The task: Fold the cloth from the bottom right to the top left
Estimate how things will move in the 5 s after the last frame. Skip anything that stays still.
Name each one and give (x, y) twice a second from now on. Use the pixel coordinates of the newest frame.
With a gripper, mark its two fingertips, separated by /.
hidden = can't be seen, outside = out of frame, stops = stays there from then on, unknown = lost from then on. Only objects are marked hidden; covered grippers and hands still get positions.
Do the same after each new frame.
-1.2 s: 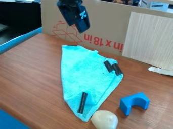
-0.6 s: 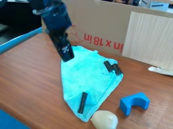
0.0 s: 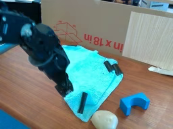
turquoise cloth: (87, 78) (87, 78) (87, 78) (87, 78) (87, 78) (87, 76) (87, 73) (87, 69) (86, 64) (86, 60) (85, 58)
black robot gripper: (65, 96)/(71, 90) (74, 106)/(81, 101) (79, 111)/(86, 105) (84, 116)/(91, 110) (86, 116)/(92, 111) (82, 104)/(87, 102) (80, 80)/(84, 79) (78, 60)/(81, 58) (75, 50)/(79, 48) (72, 39)/(76, 38) (69, 33)/(75, 31)

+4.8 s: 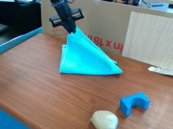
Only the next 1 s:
turquoise cloth: (85, 57) (85, 59) (85, 61)
black robot gripper: (71, 33)/(74, 32) (66, 32)/(75, 29) (61, 32)/(77, 26)

